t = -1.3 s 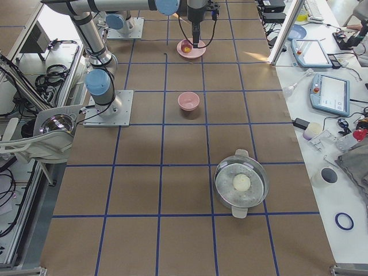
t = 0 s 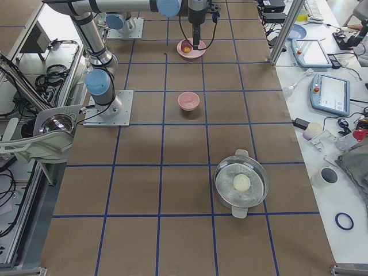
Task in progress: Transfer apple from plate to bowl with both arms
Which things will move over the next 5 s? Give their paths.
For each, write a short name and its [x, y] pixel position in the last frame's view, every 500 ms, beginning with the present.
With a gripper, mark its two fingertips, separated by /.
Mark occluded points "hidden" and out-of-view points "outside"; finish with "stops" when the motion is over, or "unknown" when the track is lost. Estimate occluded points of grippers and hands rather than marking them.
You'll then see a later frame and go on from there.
red-yellow apple: [186, 47] [186, 47] [186, 47] [186, 47] hidden hidden [186, 47] [191, 40] [197, 30] [203, 21] [203, 21]
small pink bowl: [189, 101] [189, 101] [189, 101] [189, 101] [189, 101] [189, 101] [189, 101] [188, 101] [188, 100] [188, 97] [193, 83]
left gripper: [196, 49]/[196, 46] [196, 51]/[196, 47] [196, 52]/[196, 48] [196, 53]/[196, 49] [196, 75]/[197, 70] [197, 100]/[198, 95] [190, 110]/[191, 104] [187, 111]/[189, 106] [187, 109]/[188, 106] [187, 107]/[188, 104] [188, 97]/[189, 94]
right gripper: outside outside outside outside outside [189, 45]/[190, 41] [188, 48]/[189, 44] [193, 42]/[193, 37] [200, 32]/[199, 27] [206, 24]/[204, 18] [206, 24]/[204, 19]

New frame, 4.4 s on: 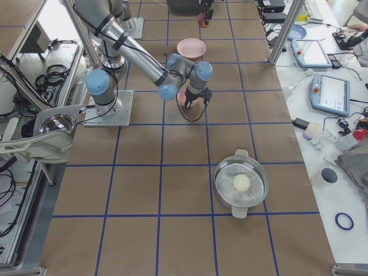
red-yellow apple: [203, 21] [203, 21] [202, 25] [200, 28] [197, 39] [194, 56] [191, 68] stops
small pink bowl: [187, 99] [192, 85] [192, 77] [192, 71] stops
left gripper: [187, 108]/[188, 106] [188, 98]/[189, 95] [189, 89]/[190, 86] [190, 81]/[191, 78] [193, 80]/[194, 76] [198, 84]/[199, 80] [202, 85]/[203, 80] [206, 77]/[207, 72] [204, 68]/[204, 63] [200, 58]/[201, 54] [198, 52]/[198, 48]
right gripper: [206, 24]/[204, 18] [206, 24]/[204, 19] [205, 27]/[203, 22] [204, 31]/[201, 26] [200, 40]/[198, 34] [195, 51]/[195, 46] [192, 60]/[192, 55] outside outside outside outside

